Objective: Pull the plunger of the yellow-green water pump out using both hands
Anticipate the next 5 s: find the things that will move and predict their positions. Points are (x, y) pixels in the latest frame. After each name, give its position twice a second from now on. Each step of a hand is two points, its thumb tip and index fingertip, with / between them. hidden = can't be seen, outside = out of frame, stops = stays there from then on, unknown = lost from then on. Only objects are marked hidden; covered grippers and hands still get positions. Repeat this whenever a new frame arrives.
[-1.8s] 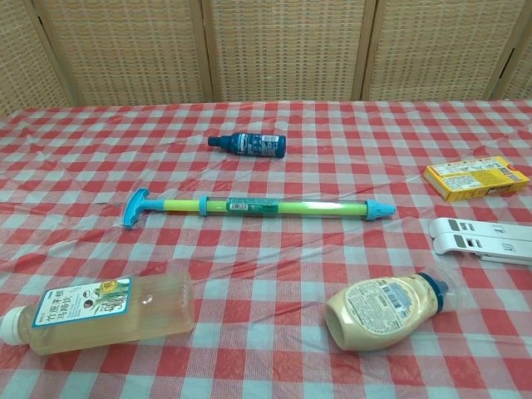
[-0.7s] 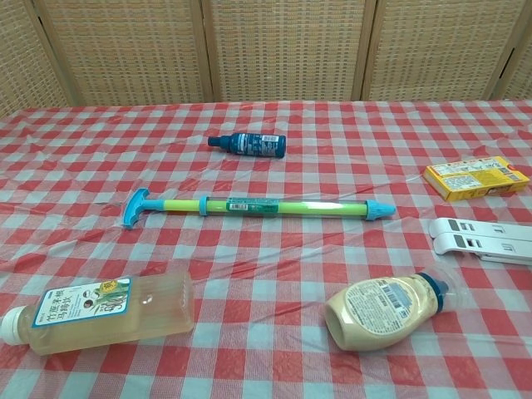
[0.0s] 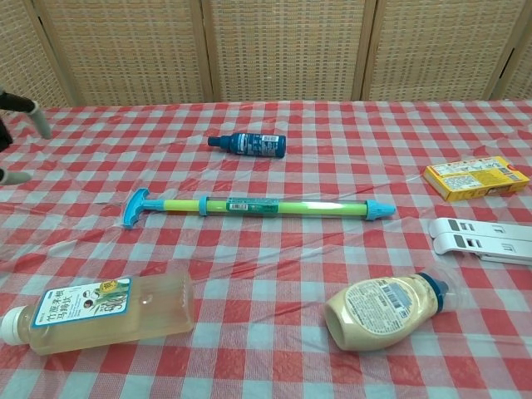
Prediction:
yellow-green water pump: (258, 207) (258, 207) (258, 207) (258, 207) (260, 214) (249, 195) (238, 141) (249, 130) (258, 125) (261, 126) (262, 128)
left robot hand: (29, 176)/(47, 136) (129, 185)/(144, 162) (160, 205)/(173, 195) (159, 212)/(168, 199) (158, 211)/(167, 198) (150, 179)/(156, 165) (133, 139)/(136, 123) (139, 128)/(142, 111) (144, 123)/(147, 105) (146, 125)/(149, 107) (147, 127)/(150, 109)
right robot hand: outside outside outside outside outside outside (527, 158)/(504, 64) (452, 155)/(436, 89) (406, 154)/(396, 110) (404, 153)/(396, 121) (401, 154)/(392, 129)

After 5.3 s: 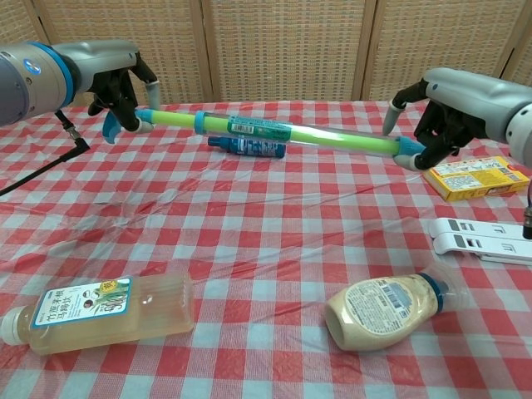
yellow-green water pump: (267, 130) (269, 131) (273, 132) (269, 134) (277, 139) (271, 133) (268, 130) (266, 127) (264, 130) (260, 162) (253, 214)
left robot hand: (151, 128)/(155, 110) (153, 131)/(156, 113) (156, 134)/(158, 116) (146, 139)/(149, 120) (124, 148)/(124, 130) (78, 151)/(79, 133) (61, 146)/(62, 128) (50, 144)/(51, 125) (43, 146)/(44, 127) (32, 160)/(43, 122) (16, 180)/(45, 111)
right robot hand: (396, 160)/(386, 133) (393, 164)/(382, 136) (391, 163)/(381, 135) (392, 155)/(389, 134) (431, 154)/(429, 132) (460, 142)/(457, 120) (475, 140)/(472, 118) (483, 137)/(480, 115) (484, 140)/(482, 118) (483, 157)/(475, 113) (481, 184)/(464, 104)

